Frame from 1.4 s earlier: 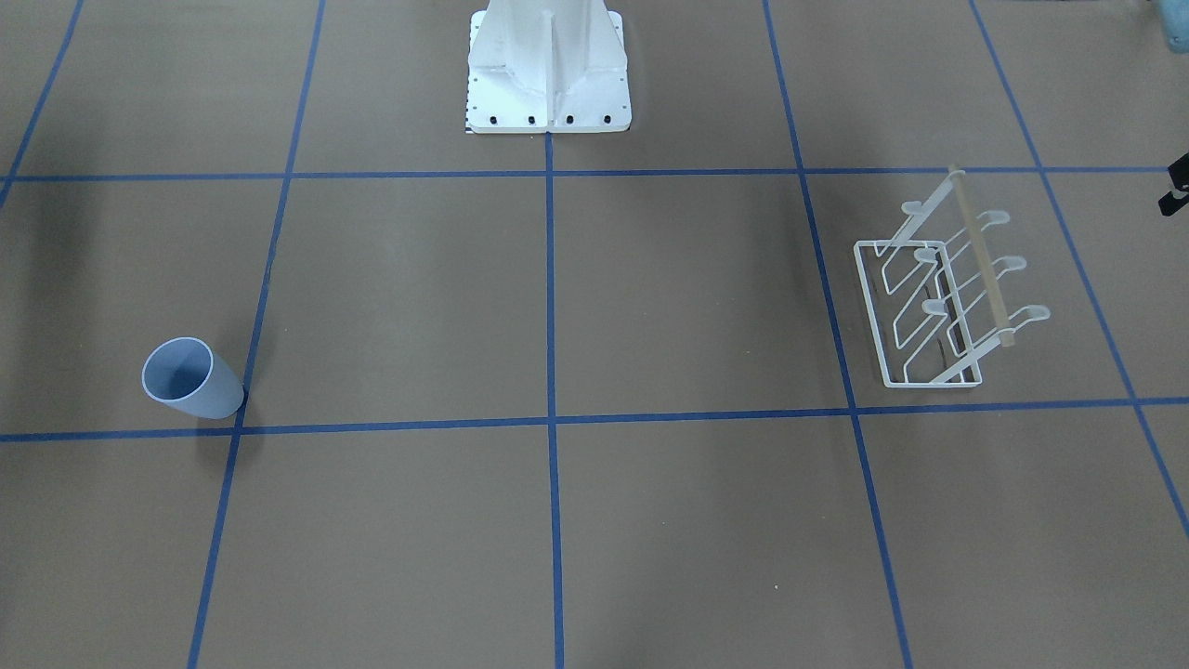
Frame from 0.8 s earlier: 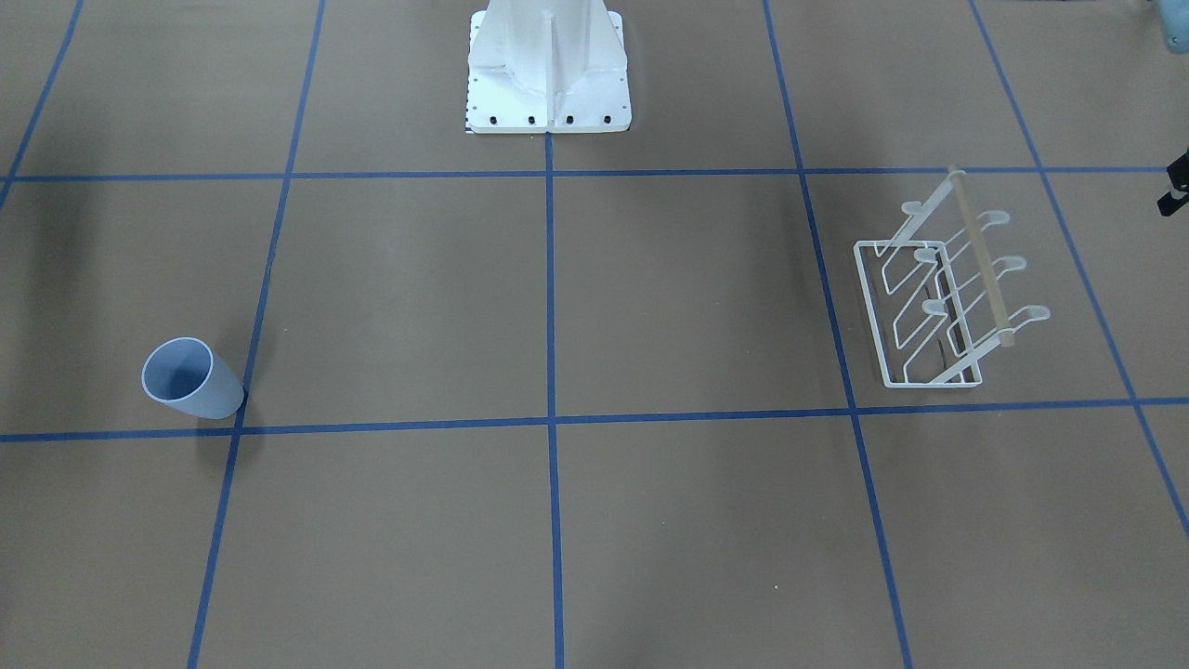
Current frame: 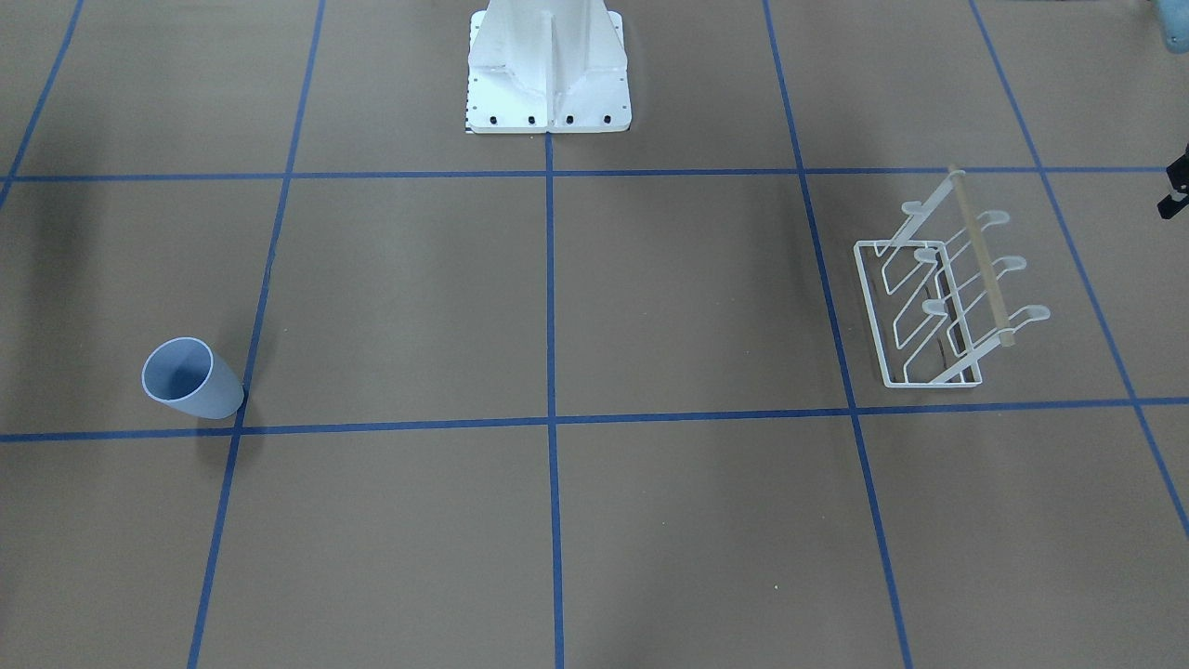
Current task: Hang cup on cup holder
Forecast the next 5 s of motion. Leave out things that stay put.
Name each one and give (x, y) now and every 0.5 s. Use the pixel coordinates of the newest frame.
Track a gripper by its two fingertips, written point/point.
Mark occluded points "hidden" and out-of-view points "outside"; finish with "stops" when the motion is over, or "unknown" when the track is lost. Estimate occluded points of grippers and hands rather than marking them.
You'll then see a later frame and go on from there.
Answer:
light blue cup: (191, 379) (191, 379) (191, 379) (191, 379) (191, 379) (191, 379) (191, 379) (186, 372) (229, 335) (327, 271) (426, 207)
robot's left gripper: outside/(1166, 214) outside/(1167, 216) outside/(1166, 215) outside/(1167, 217) outside/(1167, 217) outside/(1166, 217) outside/(1167, 217) outside/(1167, 217) outside/(1154, 218) (1098, 253)/(1033, 239) (894, 246)/(835, 231)
robot's right gripper: outside outside outside (117, 330)/(38, 345) (164, 356)/(87, 369) (173, 377)/(98, 389) (172, 383)/(119, 390) (148, 385)/(144, 385) (144, 351)/(141, 351) (276, 280)/(273, 280) (395, 211)/(392, 212)

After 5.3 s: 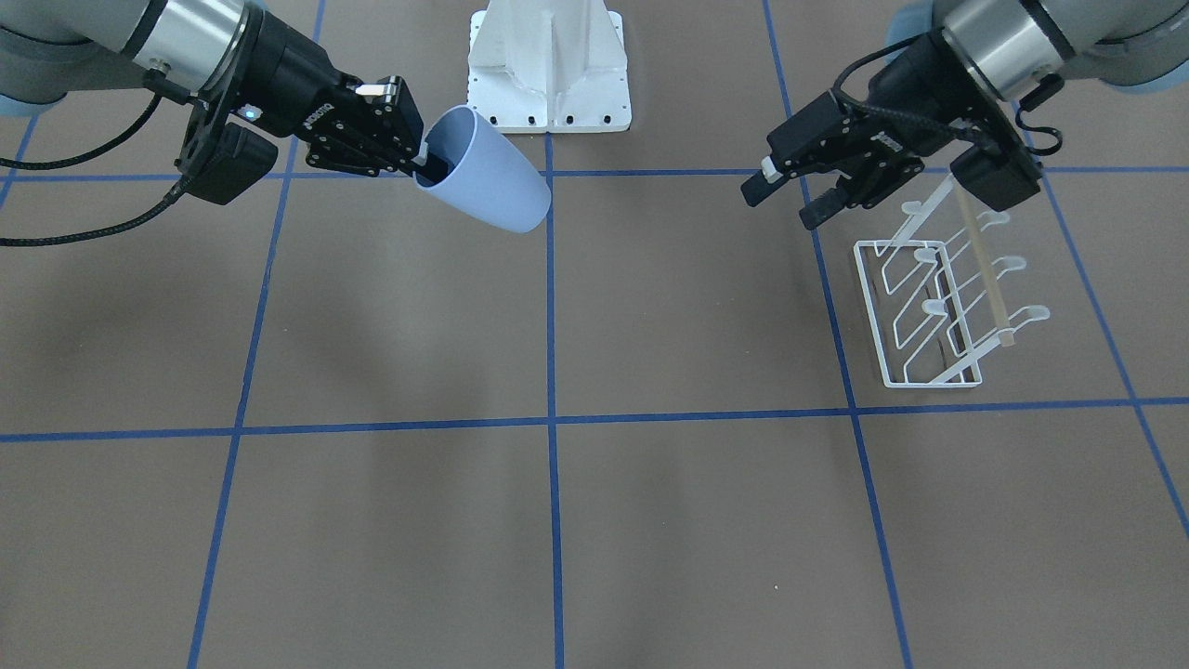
light blue cup: (483, 169) (511, 145) (539, 121) (563, 99) (572, 82) (581, 66) (581, 59) (577, 56) stops
robot's left gripper: (803, 223)/(749, 200) (682, 202)/(646, 165) (672, 190)/(668, 146) (668, 177)/(680, 136) (631, 149)/(642, 113) (618, 133)/(629, 96) (621, 112)/(636, 73) (614, 99)/(629, 60) (608, 89)/(622, 49) (605, 87)/(617, 49) (599, 83)/(608, 52)
robot's right gripper: (443, 179)/(440, 180) (484, 142)/(482, 144) (541, 119)/(540, 121) (537, 113)/(537, 115) (552, 104)/(551, 106) (563, 83)/(563, 85) (558, 71)/(558, 73) (555, 70)/(555, 72) (552, 71)/(552, 73) stops

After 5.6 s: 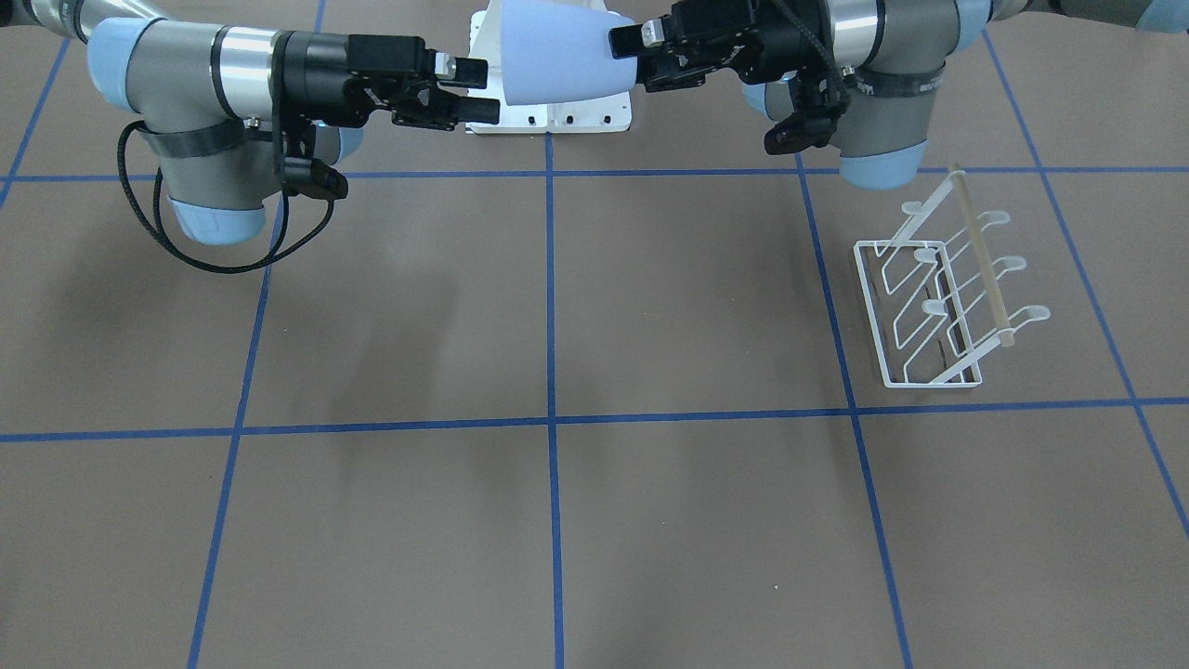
light blue cup: (565, 52) (712, 150) (859, 247) (1007, 345) (1003, 323) (989, 292) (970, 279) (946, 287) (929, 297) (924, 305) (924, 312)
robot's left gripper: (601, 76)/(611, 47) (648, 169)/(653, 134) (828, 289)/(813, 266) (1063, 330)/(1032, 317) (1066, 276)/(1016, 271) (1054, 252)/(999, 257) (1009, 259)/(953, 267) (990, 270)/(936, 278) (970, 281)/(917, 289) (965, 291)/(913, 297) (965, 299)/(915, 305)
robot's right gripper: (494, 74)/(504, 111) (381, 141)/(392, 187) (258, 267)/(252, 310) (126, 331)/(87, 370) (5, 386)/outside outside outside stops

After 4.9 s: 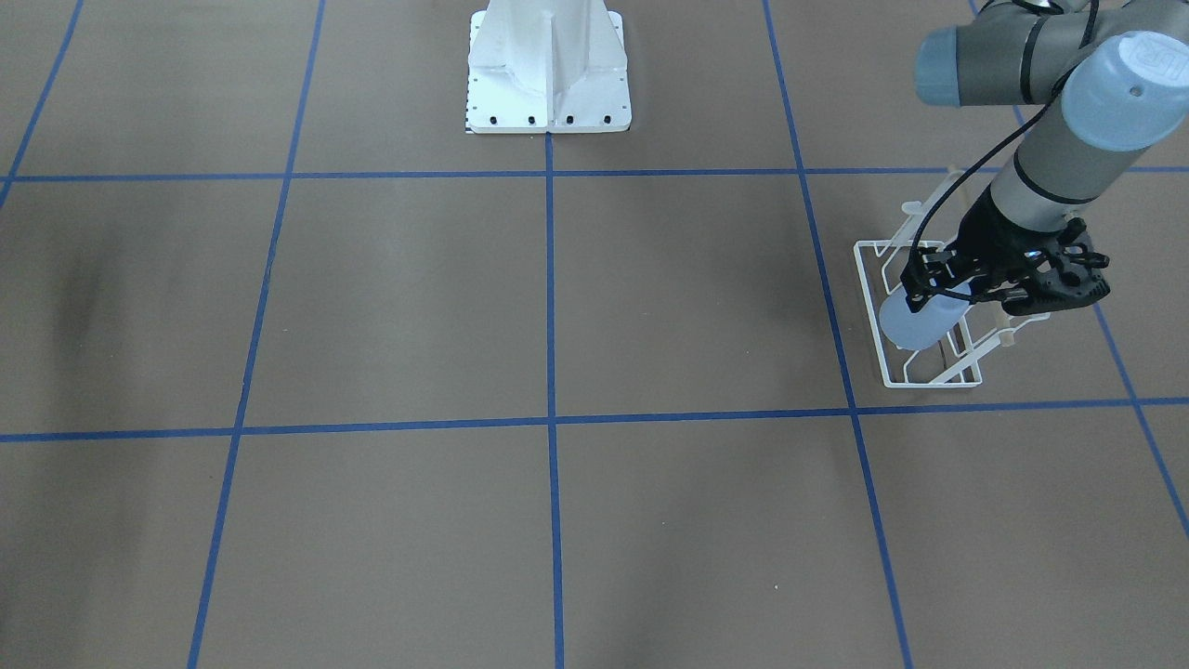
robot's left gripper: (965, 298)/(915, 305) (972, 283)/(903, 288) (1028, 258)/(955, 255) (1146, 253)/(1066, 239) outside/(1142, 243) outside/(1173, 248) outside/(1171, 232) outside/(1169, 227) outside/(1169, 226) outside/(1168, 230) outside/(1170, 238)

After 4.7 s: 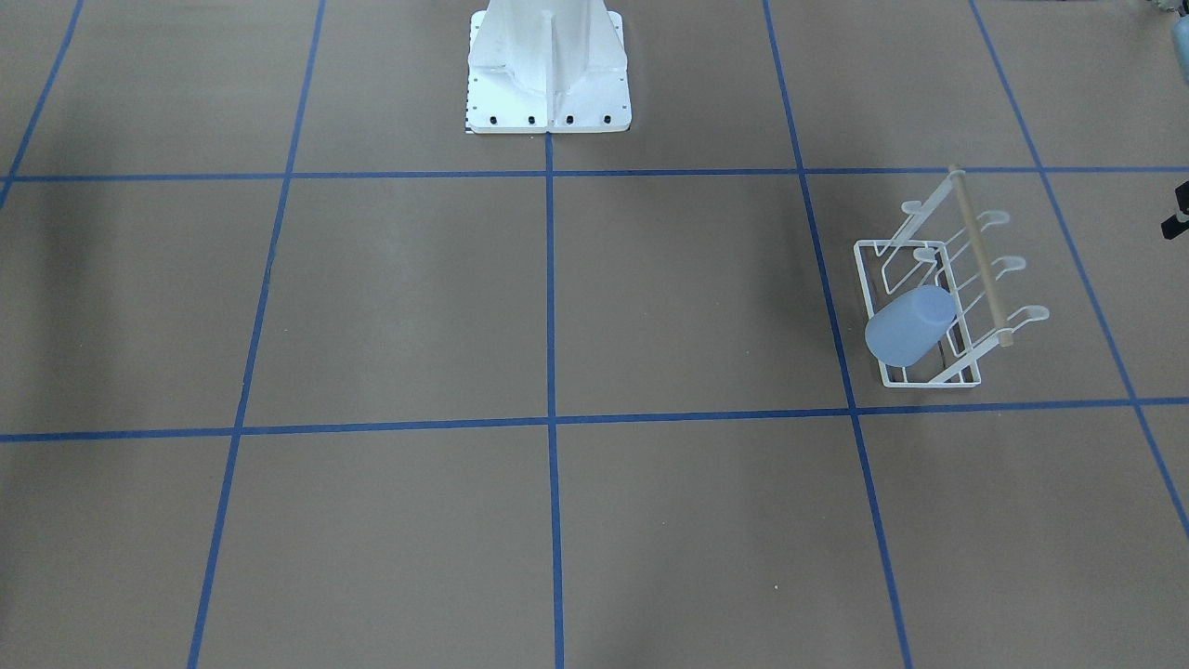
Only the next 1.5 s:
robot's left gripper: outside/(1169, 233) outside/(1172, 240) outside/(1187, 247) outside

